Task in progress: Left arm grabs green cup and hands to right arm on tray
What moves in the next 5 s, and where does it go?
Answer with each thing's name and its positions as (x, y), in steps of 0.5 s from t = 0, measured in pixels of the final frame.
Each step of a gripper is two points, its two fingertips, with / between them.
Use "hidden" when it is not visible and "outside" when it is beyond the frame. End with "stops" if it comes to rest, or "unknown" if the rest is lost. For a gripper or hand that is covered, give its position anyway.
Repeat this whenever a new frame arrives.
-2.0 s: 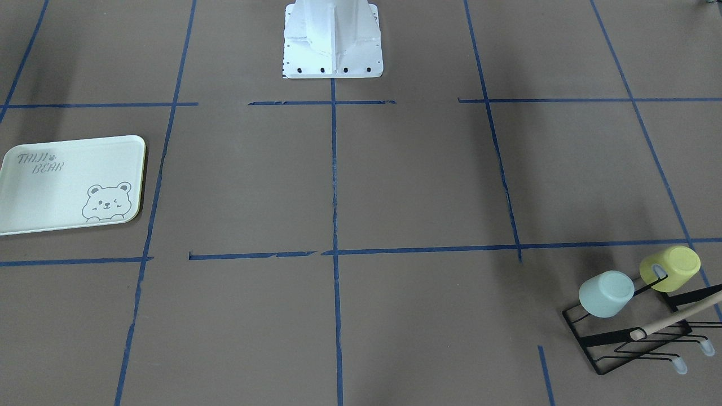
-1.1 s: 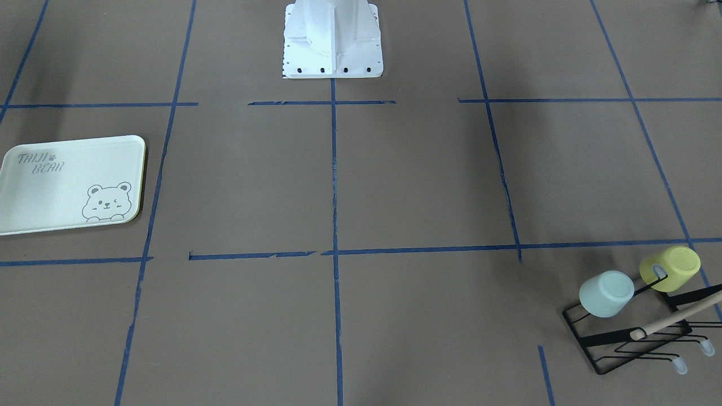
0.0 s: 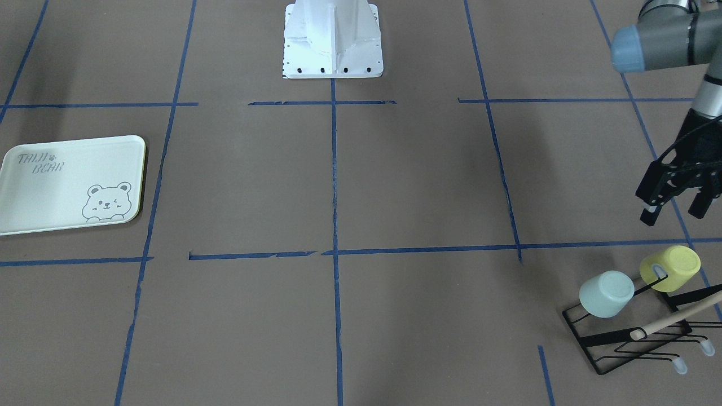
robot's left gripper: (697, 217)/(650, 222) (650, 244)/(602, 256) (639, 265)/(592, 279) (637, 274)/(591, 289) (632, 283)/(587, 297) (633, 287)/(588, 301) (644, 291)/(598, 305) (648, 294)/(602, 308) (643, 292)/(597, 307) (636, 297)/(598, 308) (638, 300)/(605, 309)

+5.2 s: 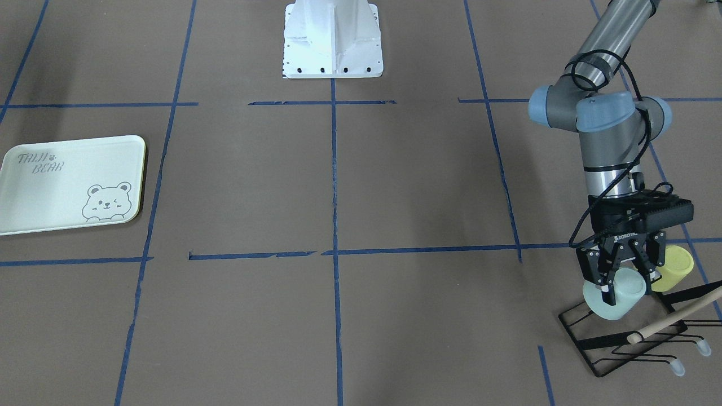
pale green cup: (614, 293) (606, 277) (599, 261) (516, 247) (438, 194) (361, 133) (346, 109) (343, 92) (341, 75) (343, 86) (346, 96)
robot's left gripper: (644, 296)/(611, 304) (669, 272)/(635, 280) (635, 261)/(606, 266) (525, 245)/(504, 246) (429, 210)/(415, 204) (370, 151)/(361, 136) (354, 106)/(351, 84) (349, 89)/(349, 66) (351, 100)/(350, 79) (355, 114)/(355, 95) (354, 115)/(353, 96)
robot's right gripper: outside outside outside outside (94, 150)/(61, 166) (176, 95)/(155, 125) (222, 37)/(214, 78) (250, 10)/(254, 53) (257, 13)/(263, 52) (292, 35)/(292, 69) (315, 42)/(312, 75)

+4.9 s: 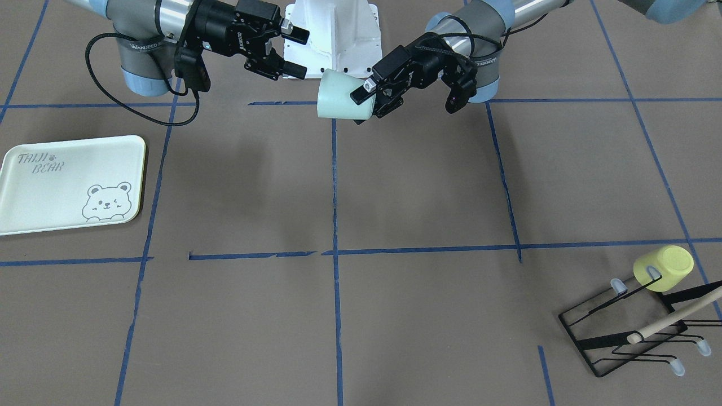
pale green cup: (345, 96) (349, 95) (353, 94) (351, 89) (347, 82) stops
robot's left gripper: (355, 116)/(354, 97) (354, 112)/(354, 93) (361, 113)/(360, 95) (359, 109)/(358, 91) (354, 103)/(353, 84) stops
robot's right gripper: (309, 39)/(307, 72) (327, 51)/(323, 84) (329, 51)/(325, 84) (330, 50)/(326, 83) (331, 49)/(328, 82) (332, 48)/(328, 82) (336, 49)/(332, 80) (340, 56)/(337, 76) (342, 61)/(339, 76) stops

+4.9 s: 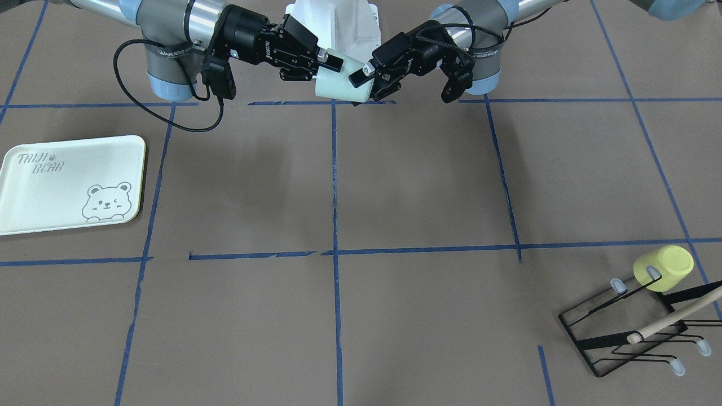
pale green cup: (344, 78) (344, 79) (343, 81) (334, 78) (321, 75) (261, 102) (200, 130) (141, 153) (87, 166) (53, 174) (53, 176)
robot's left gripper: (352, 98)/(352, 80) (353, 101)/(353, 81) (355, 97)/(354, 71) (363, 102)/(363, 73) (394, 136)/(394, 106) (460, 189)/(438, 175) (599, 192)/(555, 185) outside/(695, 156) outside stops
robot's right gripper: (343, 66)/(342, 73) (344, 69)/(343, 71) (345, 69)/(344, 71) (339, 61)/(339, 62) (317, 62)/(317, 64) (280, 121)/(279, 121) (234, 140)/(233, 141) (140, 140)/(138, 141) (76, 155)/(74, 156) (72, 174)/(71, 175) (71, 178)/(69, 178)

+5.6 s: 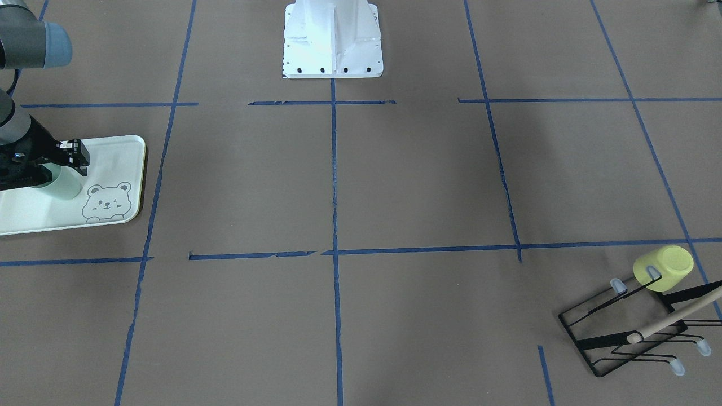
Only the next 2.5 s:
robot's right gripper: (84, 171)/(53, 176) (24, 152)/outside outside outside stops

